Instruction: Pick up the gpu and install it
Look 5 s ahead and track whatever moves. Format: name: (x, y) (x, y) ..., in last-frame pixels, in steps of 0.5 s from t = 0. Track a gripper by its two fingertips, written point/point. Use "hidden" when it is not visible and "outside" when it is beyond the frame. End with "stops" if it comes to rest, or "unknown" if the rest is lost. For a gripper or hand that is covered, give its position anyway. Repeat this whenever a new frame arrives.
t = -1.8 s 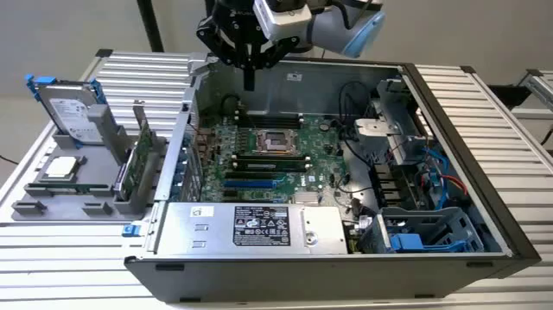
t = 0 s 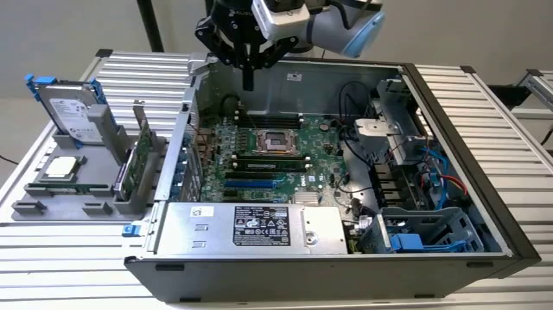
gripper: (245, 89)/(251, 89) (242, 89)/(248, 89) (238, 89)/(244, 89) (234, 89)/(239, 89) (228, 89)/(233, 89) (222, 88)/(227, 88) (216, 88)/(222, 88) (211, 88)/(216, 88) (205, 88)/(210, 88) (199, 87)/(204, 88) (193, 87)/(199, 88)

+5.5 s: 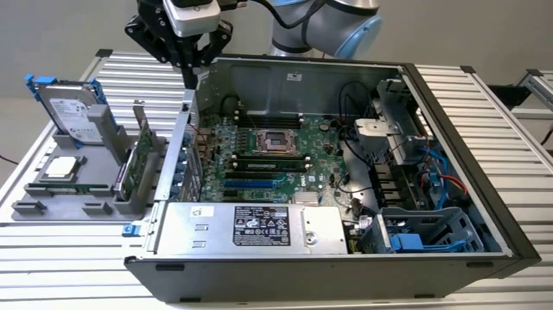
gripper: (188, 87)/(194, 88) (183, 87)/(188, 88) (177, 86)/(182, 87) (171, 86)/(176, 87) (165, 86)/(170, 86) (159, 86)/(165, 86) (154, 86)/(159, 86) (148, 86)/(153, 86) (143, 85)/(148, 86) (138, 85)/(143, 86) (132, 85)/(138, 86)

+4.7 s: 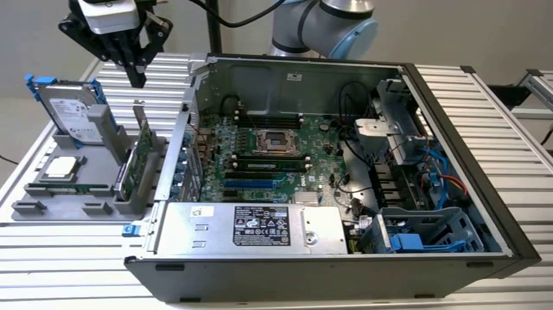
gripper: (136, 85)/(141, 86) (130, 85)/(135, 86) (124, 85)/(130, 85) (119, 85)/(125, 85) (114, 85)/(120, 85) (109, 84)/(115, 85) (104, 84)/(110, 85) (99, 84)/(105, 85) (95, 84)/(101, 85) stops

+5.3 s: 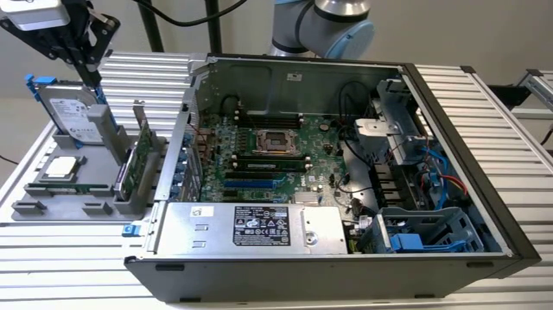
gripper: (90, 84)/(96, 85) (90, 84)/(96, 85) (89, 84)/(96, 85) (87, 84)/(98, 85) (80, 82)/(104, 85) (78, 82)/(107, 85) (79, 84)/(108, 86) (81, 85)/(109, 88) (83, 87)/(110, 89) stops

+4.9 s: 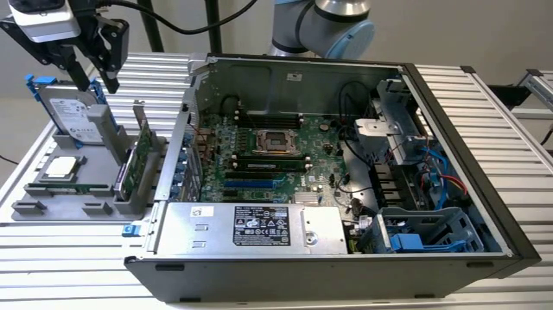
gripper: (85, 89)/(112, 91) (85, 89)/(112, 92) (85, 91)/(113, 94) (86, 94)/(113, 96) (87, 97)/(114, 99) (88, 100)/(116, 102) (89, 103)/(117, 105) (91, 105)/(118, 108) (92, 107)/(119, 110) (94, 109)/(121, 112) (96, 112)/(122, 115)

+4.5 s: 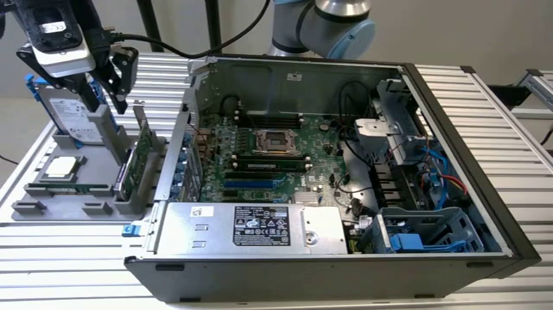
gripper: (94, 109)/(121, 112) (96, 112)/(122, 115) (98, 115)/(124, 118) (99, 118)/(125, 121) (101, 121)/(126, 123) (102, 124)/(127, 125) (104, 126)/(129, 128) (105, 129)/(130, 131) (106, 132)/(131, 134) (107, 135)/(132, 137) (108, 137)/(133, 139)

